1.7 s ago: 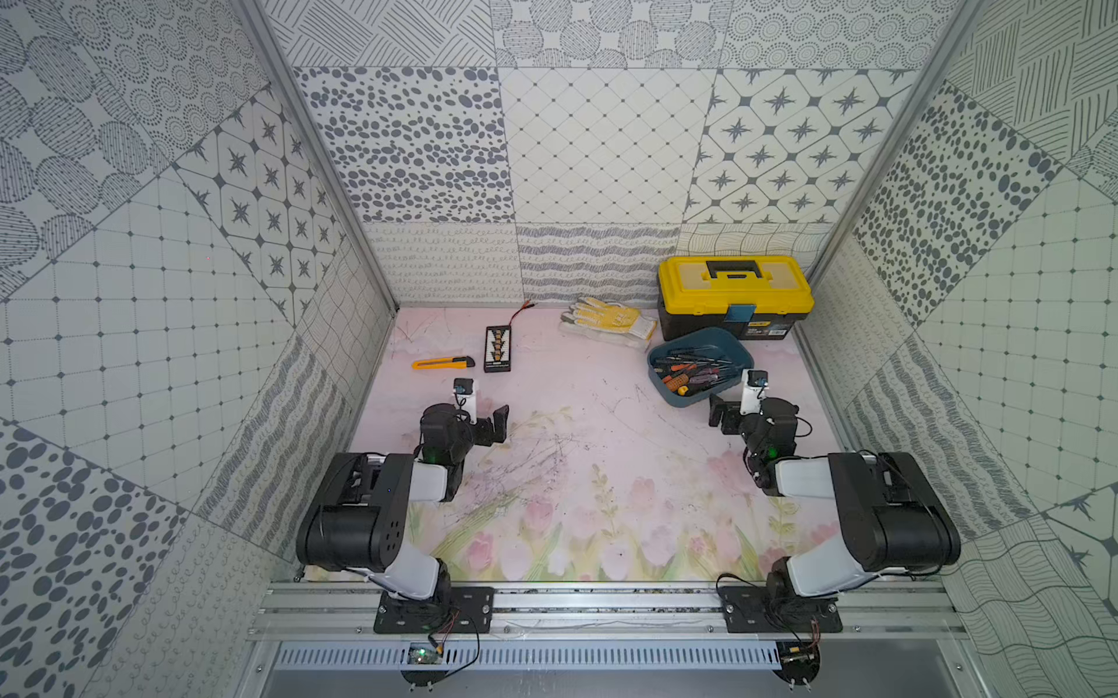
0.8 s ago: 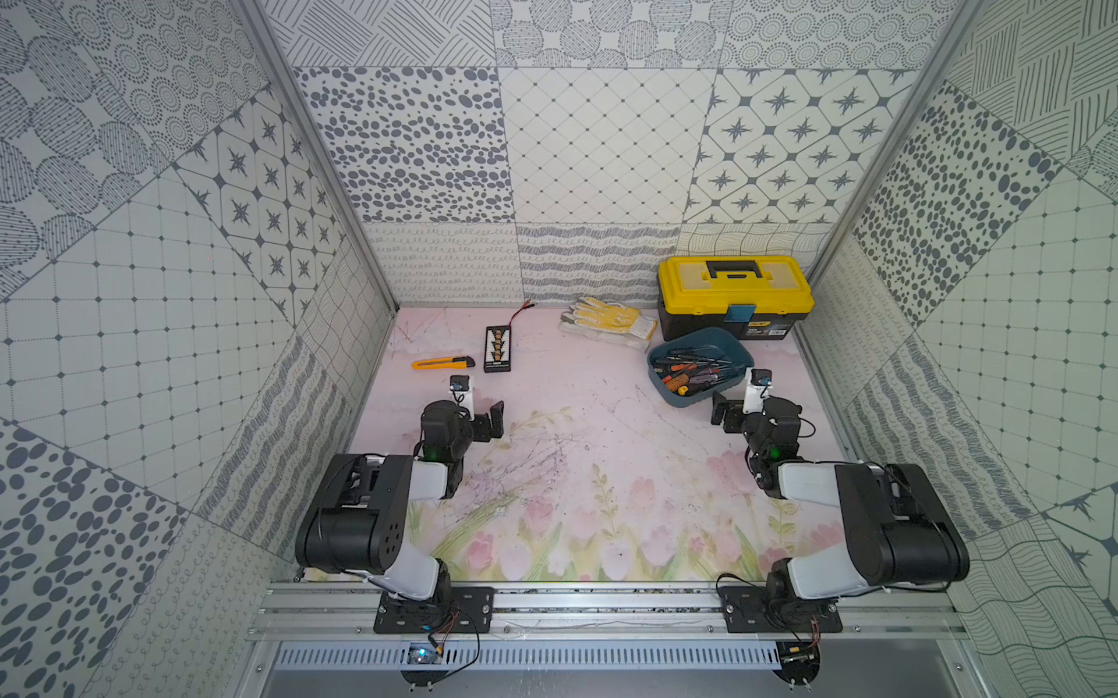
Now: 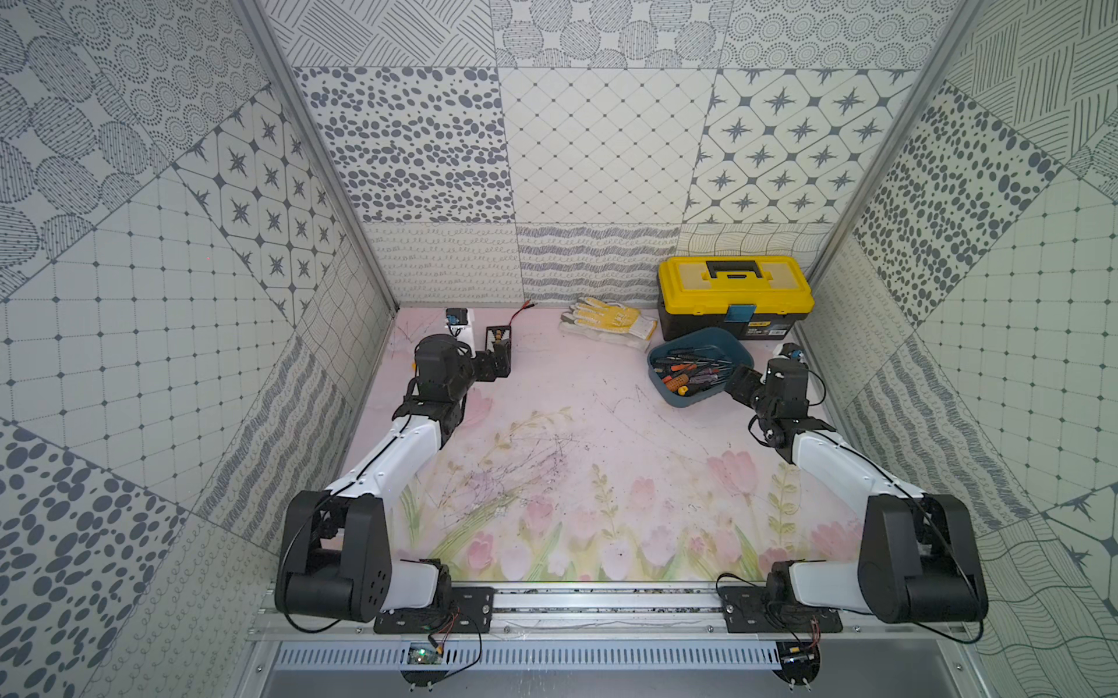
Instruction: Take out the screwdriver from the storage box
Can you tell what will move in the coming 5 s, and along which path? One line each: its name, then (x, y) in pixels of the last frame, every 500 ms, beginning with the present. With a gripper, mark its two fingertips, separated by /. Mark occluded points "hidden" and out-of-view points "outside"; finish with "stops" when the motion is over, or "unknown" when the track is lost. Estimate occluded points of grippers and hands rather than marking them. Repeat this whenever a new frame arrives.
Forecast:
teal storage box: (701, 366) (698, 366) (694, 370) (690, 376) (684, 385) (663, 403) (634, 418) (620, 421) (616, 420) (612, 420) (605, 424)
wooden-handled screwdriver: (701, 373) (698, 373) (695, 378) (693, 386) (689, 395) (670, 414) (643, 429) (629, 430) (624, 428) (619, 429) (612, 435)
red-handled screwdriver: (692, 373) (689, 373) (686, 379) (683, 388) (679, 399) (661, 421) (636, 439) (622, 440) (617, 439) (612, 440) (604, 445)
clear-handled screwdriver: (711, 368) (708, 368) (705, 372) (701, 377) (696, 384) (674, 401) (643, 415) (629, 416) (625, 414) stops
left gripper: (507, 375)/(507, 347) (560, 383)/(565, 355) (580, 392)/(588, 364) (583, 402)/(591, 374) (585, 408)/(594, 380) (582, 414)/(589, 385) (583, 412)/(587, 382) (585, 415)/(588, 390) (583, 416)/(579, 404) (579, 413)/(570, 412) (572, 412)/(564, 412)
right gripper: (725, 391)/(739, 365) (722, 391)/(732, 373) (721, 390)/(730, 379) (721, 390)/(729, 384) (719, 392)/(726, 390) (696, 399)/(704, 398) (663, 403)/(672, 403) (647, 403)/(656, 403) (644, 403)/(653, 403) (641, 403)/(650, 403) (634, 402)/(641, 397)

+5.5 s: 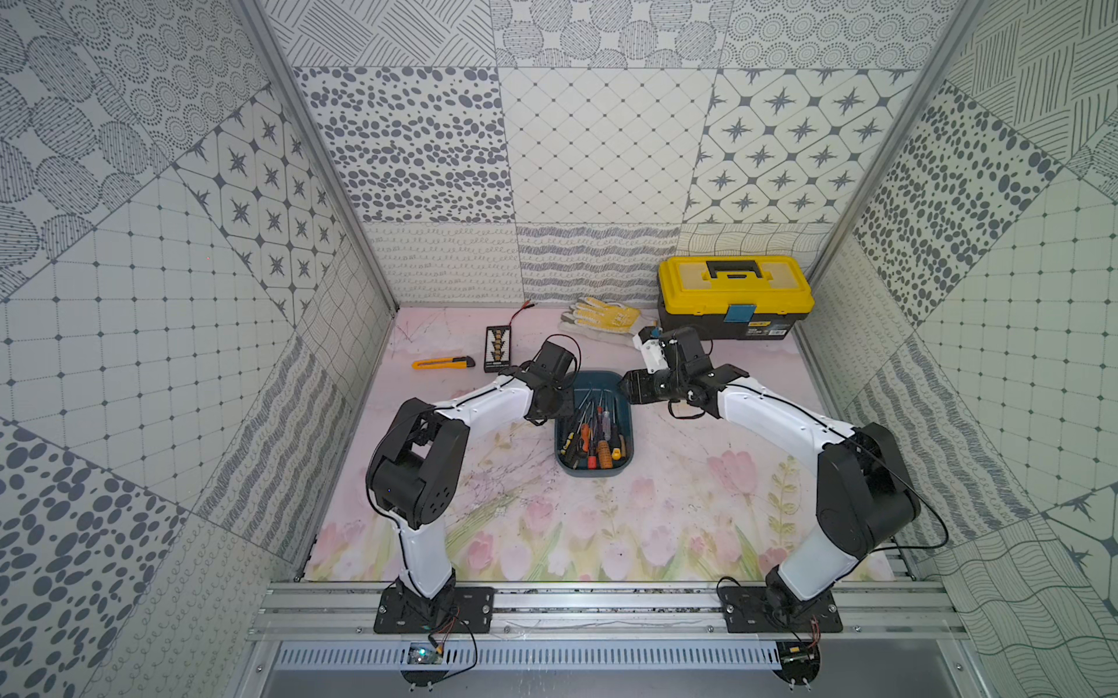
teal storage box: (594, 424) (579, 416) (569, 411) (565, 409) (564, 408) (562, 407) (559, 405) stops
wooden-handled screwdriver: (601, 435) (586, 429) (576, 425) (571, 423) (570, 422) (567, 421) (564, 419) stops
red-handled screwdriver: (592, 445) (578, 439) (569, 437) (564, 435) (562, 435) (560, 433) (557, 431) stops
clear-handled screwdriver: (606, 415) (589, 409) (579, 404) (575, 402) (575, 401) (572, 401) (568, 399) (564, 398) stops
left gripper: (564, 412)/(556, 412) (549, 413)/(540, 413) (539, 415)/(530, 415) (535, 415)/(527, 415) (535, 415)/(526, 415) (533, 415)/(524, 415) stops
right gripper: (624, 400)/(624, 375) (614, 425)/(608, 402) (599, 438)/(590, 418) (587, 438)/(580, 418) (584, 436)/(577, 417) (584, 436)/(577, 417) (585, 435)/(578, 416) (585, 435)/(578, 415) (580, 433)/(573, 414) stops

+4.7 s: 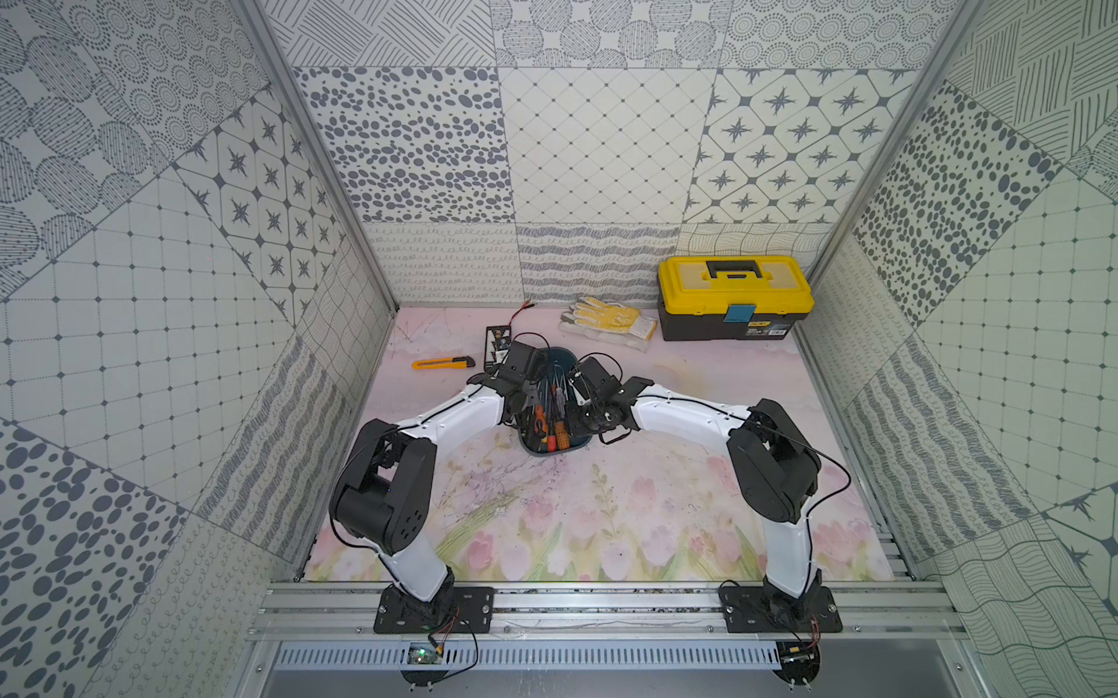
wooden-handled screwdriver: (559, 415) (556, 414) (554, 413) (554, 411) (556, 413) (557, 414) (557, 414) (559, 414) (565, 408) (593, 406) (627, 405)
right gripper: (575, 431)/(568, 412) (569, 432)/(563, 413) (565, 433)/(560, 414) (561, 433)/(558, 415) (571, 430)/(568, 410) (565, 431)/(560, 411) (558, 431)/(554, 417) (559, 430)/(557, 419) (565, 425)/(563, 415) (592, 425)/(594, 417) (626, 426)/(631, 421)

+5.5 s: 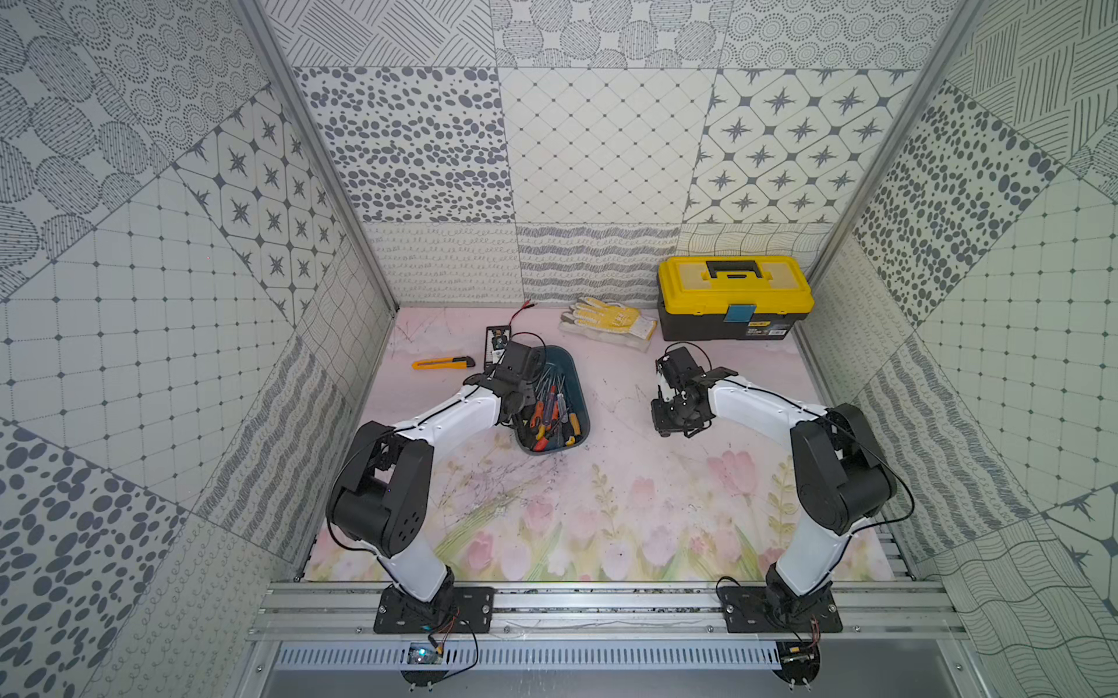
right gripper: (659, 428)/(667, 426) (660, 435)/(671, 433) (659, 436)/(671, 435) (653, 433)/(669, 429) (646, 419)/(647, 395) (618, 407)/(614, 385) (588, 418)/(583, 399) (568, 429)/(564, 410) (561, 432)/(558, 416) stops

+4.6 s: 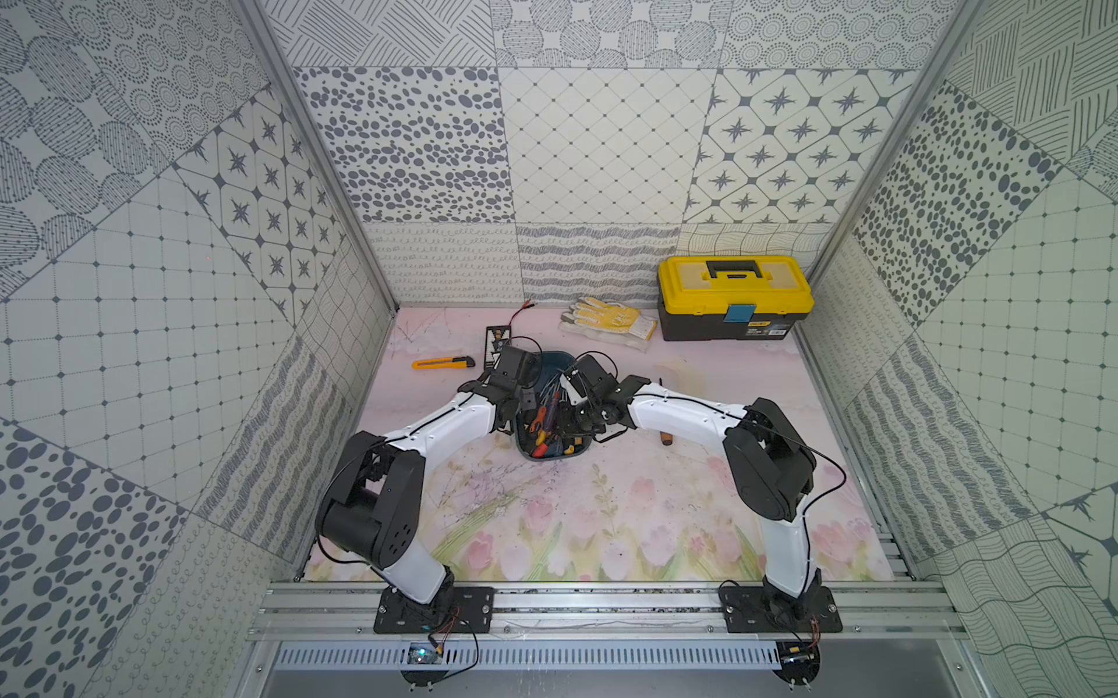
red-handled screwdriver: (548, 433) (548, 433) (550, 433) (557, 432) (572, 418) (625, 388) (674, 407) (683, 423) stops
right gripper: (557, 431)/(554, 417) (552, 431)/(550, 419) (554, 429)/(552, 421) (559, 428)/(558, 419) (576, 413)/(576, 404) (626, 385)/(628, 376) (671, 400)/(677, 398) (678, 415)/(687, 415) (676, 415)/(686, 415) (674, 411)/(685, 413) (676, 404)/(681, 390)

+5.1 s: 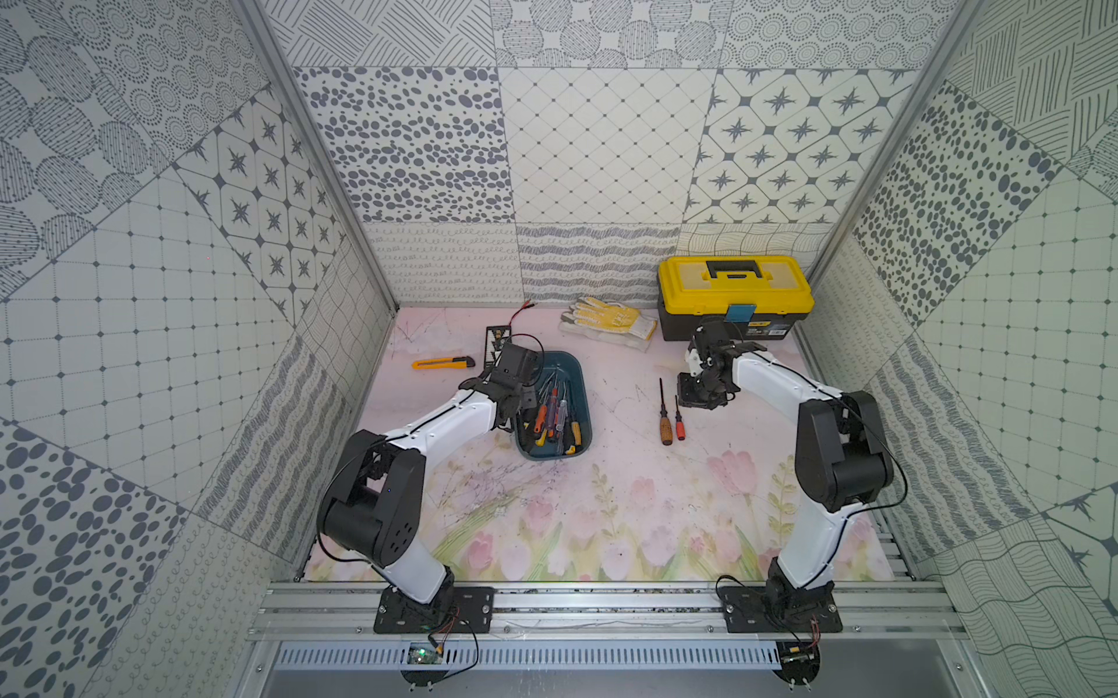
clear-handled screwdriver: (562, 408) (564, 408) (571, 415) (572, 418) (573, 421) (573, 421) (573, 421) (573, 419) (589, 398) (617, 377) (639, 410)
right gripper: (678, 401)/(680, 382) (634, 387)/(632, 367) (592, 404)/(590, 383) (579, 413)/(577, 394) (572, 419)/(568, 403) (570, 420)/(567, 408) (572, 417)/(570, 409) (573, 414)/(571, 405) (589, 393)/(588, 384) (615, 373)/(615, 365) (636, 408)/(636, 400)

